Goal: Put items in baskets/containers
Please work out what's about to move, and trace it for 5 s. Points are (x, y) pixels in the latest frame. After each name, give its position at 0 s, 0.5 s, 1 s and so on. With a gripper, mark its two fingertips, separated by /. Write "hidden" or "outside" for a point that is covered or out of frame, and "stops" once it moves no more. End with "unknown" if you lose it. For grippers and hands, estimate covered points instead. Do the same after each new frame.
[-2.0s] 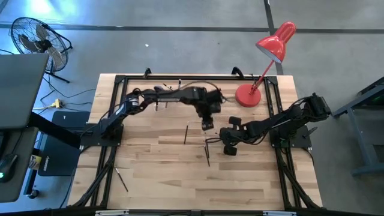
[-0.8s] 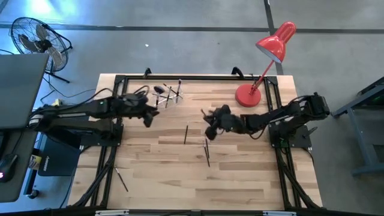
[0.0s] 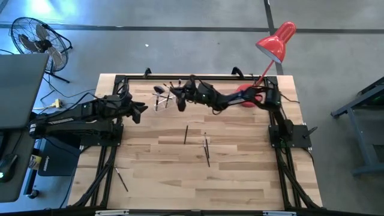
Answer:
small black makeup brush: (173, 89) (161, 87) (161, 88) (159, 94) (158, 100) stops
robot's left gripper: (145, 103)/(148, 106) (145, 105)/(148, 107) (145, 106)/(147, 108) (145, 106)/(147, 108) (145, 107)/(148, 110) (154, 117)/(156, 120) (162, 133)/(162, 133) (152, 144)/(152, 144) (132, 171)/(132, 171) (122, 182)/(122, 182) (120, 181)/(120, 181)
robot's right gripper: (170, 90)/(171, 89) (159, 87)/(159, 86) (161, 85)/(161, 84) (160, 87)/(161, 86) (159, 85)/(159, 85) (177, 100)/(177, 100) (183, 118)/(183, 118) (209, 124)/(209, 124) (220, 126)/(220, 126) stops

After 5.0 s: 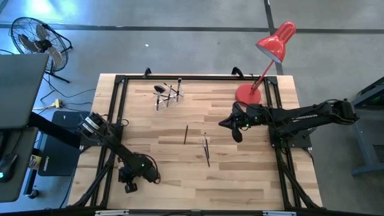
black brush with silver ferrule: (121, 179) hidden hidden hidden hidden (168, 144) stops
robot's left gripper: (120, 181)/(120, 181) (124, 177)/(124, 177) (136, 164)/(136, 164) (163, 149)/(163, 149) (177, 138)/(177, 138) (180, 141)/(180, 141) (167, 142)/(167, 142) (156, 133)/(156, 133) stops
robot's right gripper: (218, 124)/(218, 124) (218, 125)/(218, 125) (218, 127)/(218, 127) (219, 128)/(219, 128) (218, 128)/(218, 128) (216, 121)/(216, 121) (198, 125)/(199, 122) (178, 128)/(180, 122) stops

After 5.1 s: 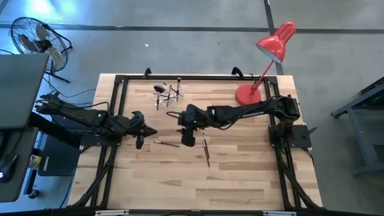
robot's left gripper: (157, 132)/(157, 132) (177, 141)/(177, 141) (185, 139)/(185, 139) (174, 136)/(174, 136) (158, 135)/(158, 135) (153, 135)/(153, 135) (153, 135)/(153, 135) (154, 134)/(154, 136) (155, 135)/(155, 140) (158, 136)/(158, 141) (158, 141)/(158, 142)
robot's right gripper: (177, 131)/(178, 125) (193, 137)/(193, 135) (212, 134)/(212, 133) (194, 140)/(194, 136) (174, 141)/(175, 136) (172, 146)/(173, 141) (175, 145)/(175, 143) (180, 144)/(180, 144) stops

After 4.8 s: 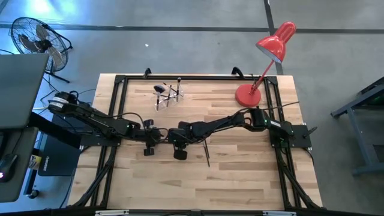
robot's right gripper: (179, 145)/(179, 145) (176, 145)/(176, 143) (174, 143)/(174, 139) (175, 145)/(175, 139) (176, 142)/(176, 136) (175, 142)/(175, 136) (174, 145)/(174, 138) (174, 141)/(174, 134) (174, 145)/(174, 138) (171, 145)/(171, 138) (171, 144)/(171, 137)

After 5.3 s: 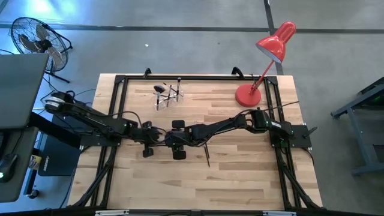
robot's left gripper: (159, 142)/(159, 142) (161, 143)/(161, 143) (160, 143)/(160, 143) (161, 143)/(161, 143) (163, 142)/(163, 142) (162, 141)/(162, 141) (162, 150)/(162, 150) (163, 148)/(163, 148) (164, 149)/(164, 149) (167, 148)/(167, 148) (171, 144)/(171, 144)
robot's right gripper: (171, 144)/(171, 137) (171, 144)/(171, 137) (171, 144)/(171, 137) (172, 143)/(172, 136) (185, 141)/(185, 134) (200, 136)/(200, 132) (196, 133)/(196, 130) (194, 127)/(194, 124) stops

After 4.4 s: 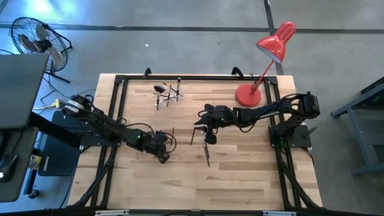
black brush with silver ferrule: (172, 139) (172, 139) (172, 139) (172, 139) hidden (178, 142) (177, 139) (173, 136) (178, 135) (181, 136) (181, 137)
robot's left gripper: (166, 148)/(166, 148) (171, 145)/(171, 145) (170, 145)/(171, 145) (170, 149)/(175, 150) (167, 150)/(170, 151) (166, 150)/(166, 151) (166, 144)/(166, 144) (162, 142)/(162, 142) (166, 143)/(166, 143) (175, 142)/(175, 142) (175, 142)/(175, 142)
robot's right gripper: (194, 129)/(194, 125) (195, 129)/(195, 126) (196, 130)/(196, 126) (197, 131)/(197, 128) (197, 133)/(197, 129) (197, 133)/(197, 130) (197, 130)/(197, 127) (196, 126)/(197, 123) (186, 136)/(185, 133) (186, 138)/(185, 135) (187, 139)/(185, 134)

